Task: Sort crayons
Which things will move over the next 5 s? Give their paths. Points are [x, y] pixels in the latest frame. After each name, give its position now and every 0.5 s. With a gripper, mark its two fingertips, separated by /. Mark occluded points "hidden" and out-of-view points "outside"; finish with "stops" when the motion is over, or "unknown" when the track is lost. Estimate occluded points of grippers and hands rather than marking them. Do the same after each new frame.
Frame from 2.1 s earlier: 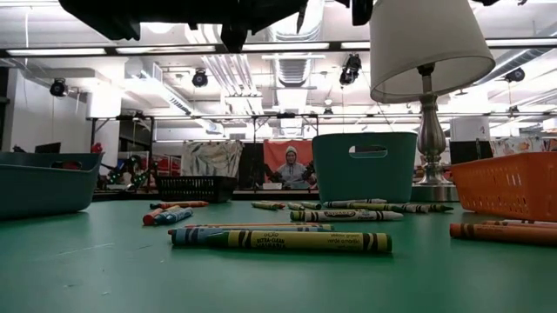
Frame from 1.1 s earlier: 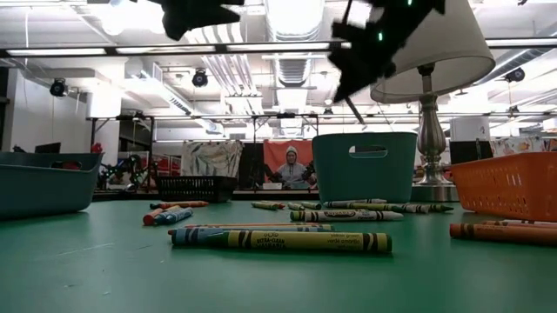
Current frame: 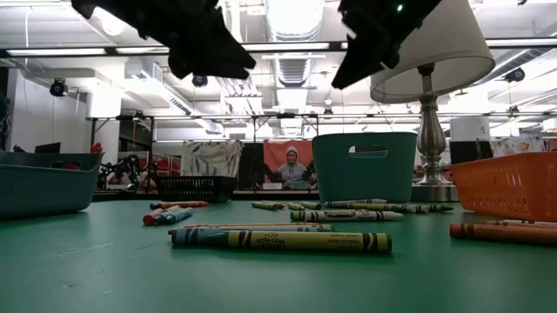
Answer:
green crayon: [265, 206] [265, 206] [265, 206] [265, 206] [265, 206] [265, 206] [264, 206] [261, 198] [267, 145] [289, 37] [293, 11]
robot's left gripper: [246, 75]/[252, 67] [255, 97]/[252, 94] [258, 157]/[249, 161] [250, 167]/[241, 171] [266, 164]/[259, 169] [266, 198]/[257, 204] [260, 203]/[255, 206] [250, 207]/[249, 207] [273, 132]/[273, 132] [294, 14]/[294, 14] outside
robot's right gripper: [334, 85]/[338, 86] [334, 62]/[336, 64] [340, 62]/[340, 63] [344, 63]/[344, 66] [344, 64]/[343, 66] [344, 72]/[344, 73] [345, 75]/[345, 76] [346, 83]/[346, 84] [337, 82]/[336, 86] [334, 9]/[331, 17] outside

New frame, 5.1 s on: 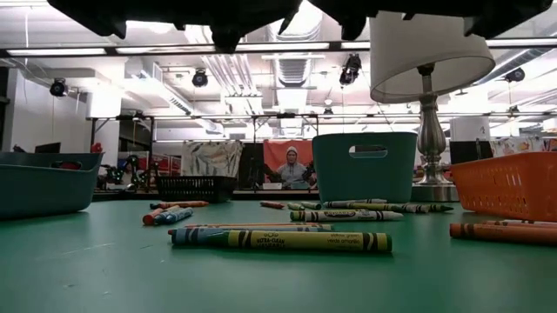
green crayon: [293, 10] [375, 52] [456, 94] hidden hidden hidden hidden hidden hidden hidden hidden
red crayon: [272, 205] [272, 205] [272, 205] [272, 205] [272, 205] [272, 205] [272, 205] [272, 205] [272, 205] [256, 184] [162, 169]
olive green crayon: [296, 207] [296, 207] [296, 207] [296, 207] [296, 207] [296, 207] [296, 207] [296, 207] [296, 207] [309, 206] [309, 206]
robot's left gripper: [294, 4]/[294, 4] [292, 13]/[293, 9] [265, 22]/[268, 12] [263, 42]/[266, 35] [255, 71]/[260, 62] [267, 99]/[267, 99] [283, 147]/[275, 151] [271, 189]/[261, 192] [268, 206]/[261, 208] [248, 180]/[248, 180] [165, 96]/[165, 96]
robot's right gripper: outside outside [409, 92]/[409, 92] [483, 141]/[486, 143] [456, 118]/[462, 127] [436, 91]/[435, 103] [425, 87]/[423, 100] [409, 97]/[410, 108] [409, 97]/[410, 108] [409, 97]/[408, 108] [404, 94]/[402, 104]

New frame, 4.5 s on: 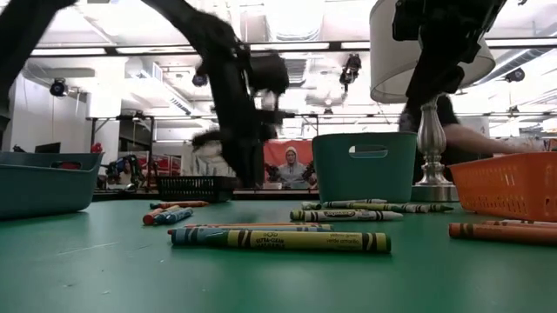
red crayon: [256, 184] [162, 169] [67, 154] hidden hidden hidden hidden hidden hidden hidden hidden
blue crayon: hidden hidden hidden hidden hidden hidden hidden hidden hidden [4, 225] [29, 218]
robot's left gripper: [248, 180]/[248, 180] [165, 96]/[165, 96] [23, 122]/[23, 122] outside [74, 102]/[75, 96] [105, 105]/[92, 100] [48, 154]/[16, 152] [23, 181]/outside [14, 208]/outside [33, 224]/outside [20, 238]/[17, 239]
robot's right gripper: [409, 97]/[408, 108] [404, 94]/[402, 104] [397, 94]/[396, 103] [390, 88]/[390, 98] [398, 82]/[397, 96] [428, 59]/[420, 78] [438, 42]/[426, 65] [438, 45]/[426, 68] [426, 43]/[416, 65] [417, 47]/[409, 67] [413, 48]/[406, 67]

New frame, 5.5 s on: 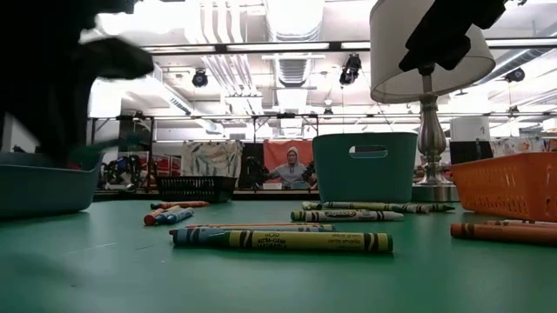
blue crayon: [97, 148] [132, 154] [167, 159] hidden hidden hidden hidden hidden hidden hidden hidden
robot's left gripper: [81, 150]/[81, 150] [186, 99]/[186, 99] [185, 155]/[185, 155] [183, 168]/[183, 169] [206, 141]/[207, 142] [245, 56]/[246, 54] [223, 9]/[222, 5] [197, 31]/[195, 26] [207, 42]/[207, 39] [208, 35]/[209, 31] [208, 39]/[209, 36]
robot's right gripper: [408, 50]/[402, 67] [407, 51]/[400, 67] [399, 50]/[394, 64] [383, 46]/[381, 57] [343, 56]/[346, 59] [331, 46]/[337, 52] [313, 32]/[319, 52] [361, 117]/[368, 127] [313, 163]/[326, 167] [304, 186]/[319, 185] [298, 200]/[313, 199]

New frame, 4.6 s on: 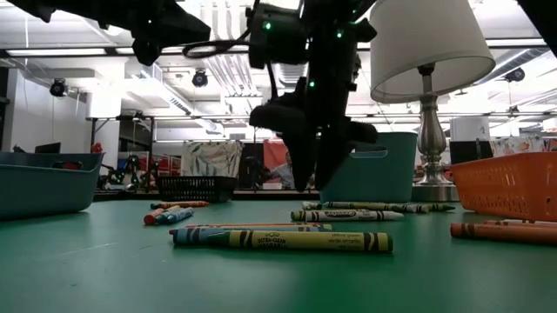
olive green crayon: [309, 206] [309, 206] [309, 206] [304, 206] [296, 205] [303, 129] [408, 125] [512, 131] [524, 143] hidden hidden
robot's left gripper: [208, 35]/[209, 32] [208, 39]/[209, 37] [208, 40]/[208, 37] [208, 40]/[208, 37] [208, 40]/[208, 37] [208, 40]/[208, 37] [207, 39]/[208, 36] [207, 39]/[208, 36] [207, 39]/[208, 36] [208, 39]/[208, 36] [216, 60]/[217, 57]
robot's right gripper: [304, 190]/[319, 189] [299, 201]/[312, 200] [302, 209]/[315, 207] [301, 213]/[309, 212] [303, 210]/[304, 210] [304, 129]/[305, 129] [407, 74]/[407, 74] [551, 126]/[551, 126] outside [543, 141]/[547, 144] [514, 121]/[520, 128]

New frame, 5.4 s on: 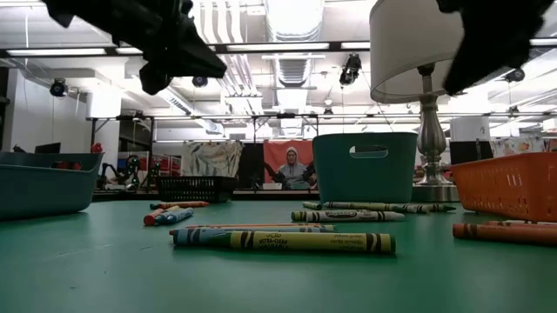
robot's left gripper: [222, 74]/[223, 71] [194, 128]/[195, 128] [173, 180]/[174, 180] [183, 190]/[187, 191] [191, 187]/[197, 189] [191, 192]/[197, 193] [192, 190]/[198, 192] [192, 191]/[198, 192] [187, 194]/[194, 195] [190, 194]/[197, 195] [186, 200]/[193, 201]
robot's right gripper: [444, 87]/[447, 92] [375, 71]/[375, 72] [354, 70]/[355, 71] stops

